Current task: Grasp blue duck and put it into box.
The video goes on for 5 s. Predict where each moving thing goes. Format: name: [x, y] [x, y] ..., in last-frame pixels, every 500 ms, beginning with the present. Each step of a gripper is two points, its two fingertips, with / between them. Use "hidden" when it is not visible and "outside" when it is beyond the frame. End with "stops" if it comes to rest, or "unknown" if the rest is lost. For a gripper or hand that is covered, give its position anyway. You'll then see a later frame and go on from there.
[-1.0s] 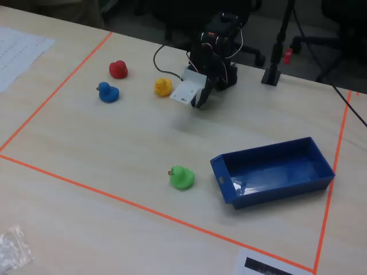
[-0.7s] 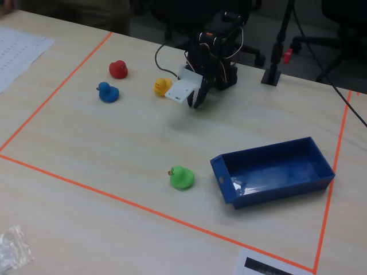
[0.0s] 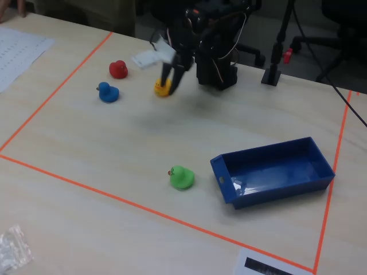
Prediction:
blue rubber duck: [108, 93] [108, 93] [108, 93] [108, 92] [107, 91] [116, 92] [160, 101] [213, 121] [268, 155] [271, 170] [268, 169]
black robot gripper: [162, 87]/[170, 95] [83, 21]/[77, 27] [98, 62]/[93, 74] [100, 71]/[96, 81] [102, 79]/[99, 87] [112, 88]/[111, 94] [154, 101]/[157, 105] [206, 124]/[212, 128] [253, 150]/[266, 154] [225, 127]/[245, 132] [191, 105]/[195, 105]

